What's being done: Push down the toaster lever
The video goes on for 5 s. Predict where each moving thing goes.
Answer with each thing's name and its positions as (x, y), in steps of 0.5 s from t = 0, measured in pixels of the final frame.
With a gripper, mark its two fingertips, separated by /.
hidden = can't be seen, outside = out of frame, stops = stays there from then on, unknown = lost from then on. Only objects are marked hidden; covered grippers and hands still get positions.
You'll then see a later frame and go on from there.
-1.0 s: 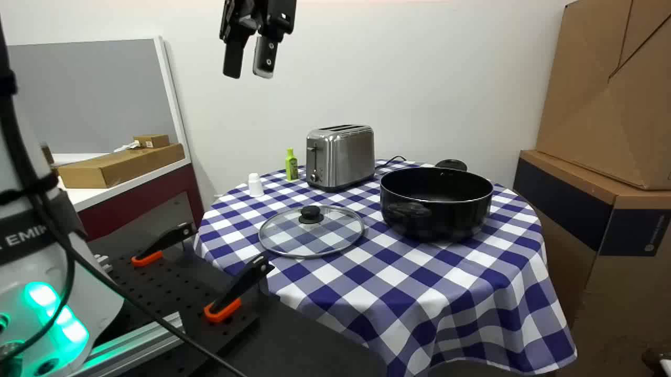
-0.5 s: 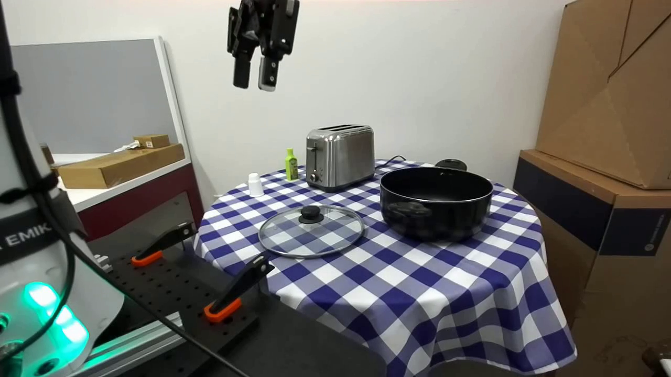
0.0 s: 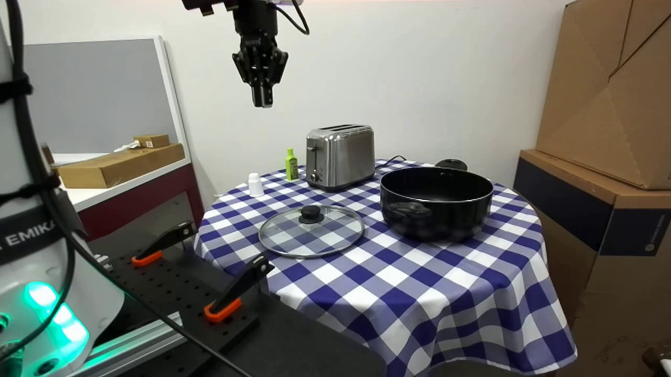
black toaster lever: (311, 149) (311, 149) (311, 149) (311, 149) (311, 150) (312, 158) (312, 168) stops
gripper: (270, 108)/(261, 107) (296, 132)/(296, 132) (315, 145)/(315, 145) (306, 139)/(306, 139) (308, 148)/(308, 148) (311, 152)/(311, 152) (312, 166)/(312, 166) (311, 167)/(311, 167) (294, 167)/(294, 167) (297, 160)/(296, 160) (305, 150)/(301, 149)

